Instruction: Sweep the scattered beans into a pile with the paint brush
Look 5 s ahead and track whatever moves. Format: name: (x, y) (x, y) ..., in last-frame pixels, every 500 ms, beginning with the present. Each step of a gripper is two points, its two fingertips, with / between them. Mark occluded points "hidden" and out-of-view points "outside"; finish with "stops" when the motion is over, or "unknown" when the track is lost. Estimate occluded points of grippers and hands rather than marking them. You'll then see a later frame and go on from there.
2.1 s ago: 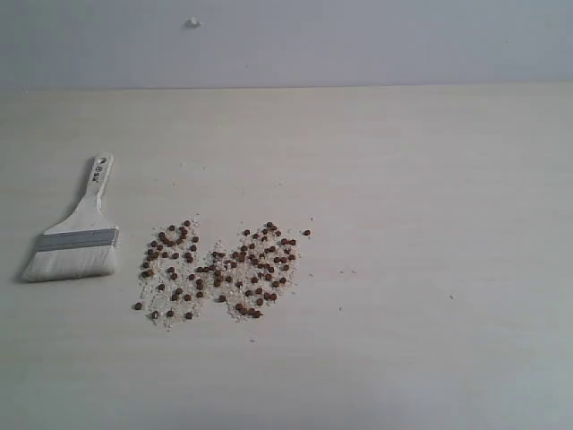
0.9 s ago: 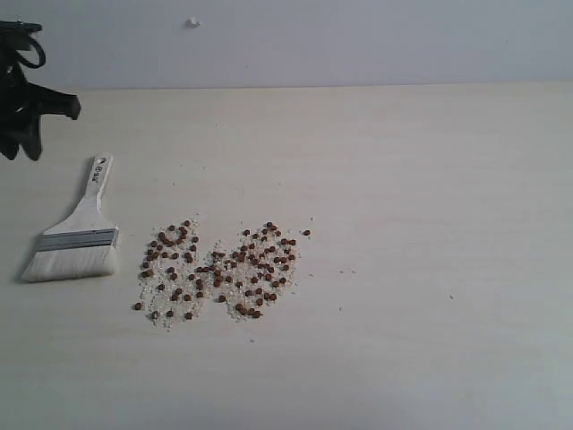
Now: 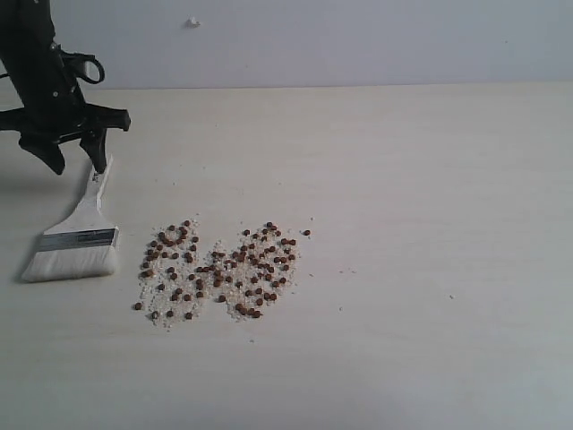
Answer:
white paint brush: (79, 231) (79, 231) (79, 231) (77, 231) (75, 232) (74, 214) (80, 173) (89, 132) (117, 97) (154, 99) (179, 102)
robot's left gripper: (113, 169)/(153, 172) (125, 168)/(162, 172) (127, 184)/(163, 189) (127, 187)/(164, 191) (136, 190)/(158, 192) (131, 158)/(154, 161) (137, 116)/(160, 119) (138, 80)/(161, 83) (167, 23)/(192, 26) (207, 30)/(232, 34) (235, 31)/(260, 34)
robot's right gripper: outside outside outside outside outside outside outside outside outside (292, 89)/(338, 81) (204, 108)/(243, 108)

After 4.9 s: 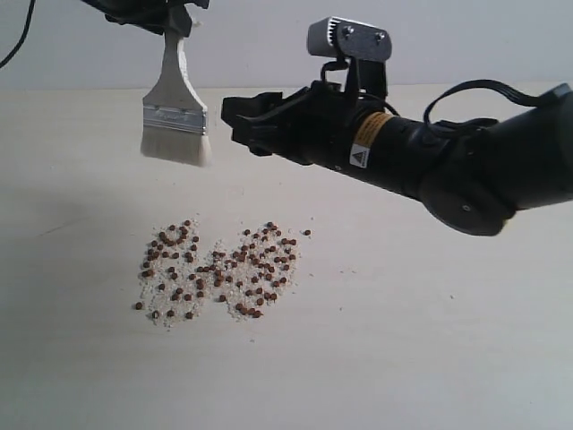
white paint brush: (175, 101) (198, 108) (211, 111) (215, 113) (221, 115) (227, 117) (234, 119) (240, 118) (246, 118) (247, 118) (248, 122)
robot's left gripper: (228, 30)/(253, 34) (250, 36)/(275, 39) (279, 44)/(304, 49) (277, 44)/(303, 49) (279, 44)/(305, 49) (291, 47)/(317, 52) (291, 49)/(316, 53) (294, 50)/(320, 54) (302, 52)/(327, 57) (303, 52)/(328, 57) (282, 33)/(338, 47)
robot's right gripper: (219, 108)/(258, 109) (188, 90)/(228, 90) (195, 84)/(235, 83) (209, 68)/(251, 67) (222, 70)/(264, 68) (216, 70)/(256, 70) (218, 75)/(258, 76) (218, 75)/(257, 77) (231, 75)/(246, 76) (231, 74)/(244, 75) (234, 79)/(245, 80)

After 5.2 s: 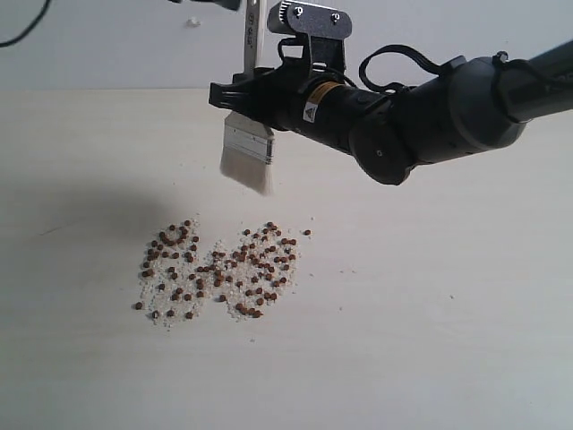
white paint brush: (249, 124) (264, 70) (369, 4) (410, 37) (442, 61) (449, 50) (453, 52) (506, 58) (528, 73) (504, 98) (479, 122)
robot's left gripper: outside/(304, 5) (179, 17)/(225, 26) (150, 74)/(150, 74) outside outside outside stops
robot's right gripper: (235, 83)/(246, 83) (239, 20)/(252, 18) outside outside outside outside (430, 11)/(446, 0) (394, 50)/(408, 34) (491, 20)/(510, 9) (448, 91)/(464, 82) (437, 80)/(454, 71)

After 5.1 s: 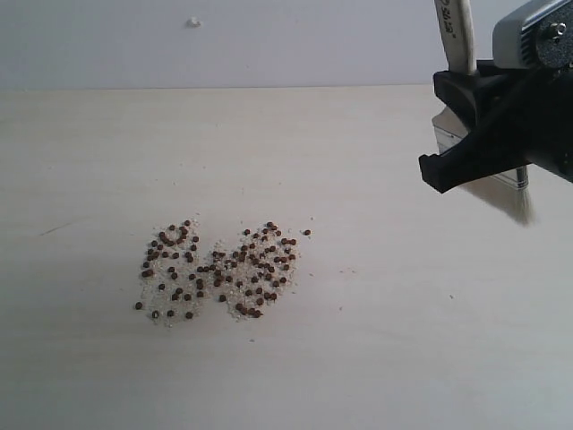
white paint brush: (475, 127) (474, 129) (473, 132) (454, 112) (419, 126) (376, 151) (329, 171) (285, 193) (262, 179) (266, 125) (211, 146)
robot's right gripper: (437, 80)/(453, 70) (436, 79)/(452, 69) (433, 86)/(449, 77) (425, 41)/(441, 32) (356, 85)/(371, 75) (363, 133)/(377, 126) (288, 154)/(299, 146) (257, 180)/(267, 172) (235, 158)/(247, 153) (238, 103)/(250, 93) (134, 130)/(140, 117)

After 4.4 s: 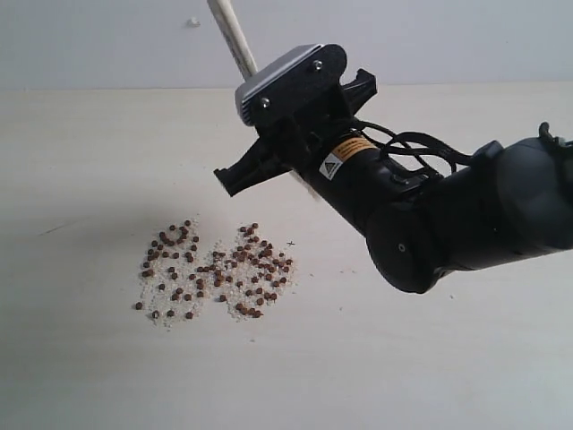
white paint brush: (278, 121) (222, 142) (166, 162) (138, 187) (151, 199) (154, 134) (138, 157) (121, 179) (111, 202) (133, 198) (145, 176)
robot's right gripper: (242, 98)/(255, 90) (156, 121)/(164, 109) (96, 166)/(97, 152) (117, 183)/(119, 171) (124, 222)/(126, 211) (112, 117)/(120, 110) (111, 115)/(125, 113) (93, 144)/(109, 142) (79, 176)/(94, 174) (155, 164)/(168, 162) (118, 154)/(132, 153)

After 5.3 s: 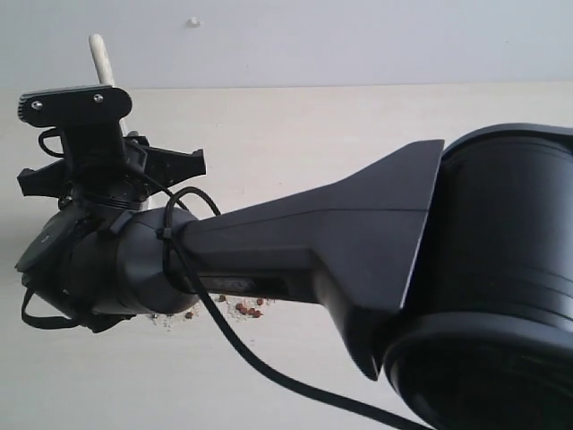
white paint brush: (128, 159) (173, 179) (135, 199) (97, 219) (96, 187) (55, 153) (40, 175) hidden hidden hidden (22, 327)
robot's right gripper: (119, 138)/(134, 137) (172, 164)/(184, 164) (178, 143)/(191, 144) (73, 199)/(89, 196) (59, 196)/(76, 191) outside outside outside outside outside outside

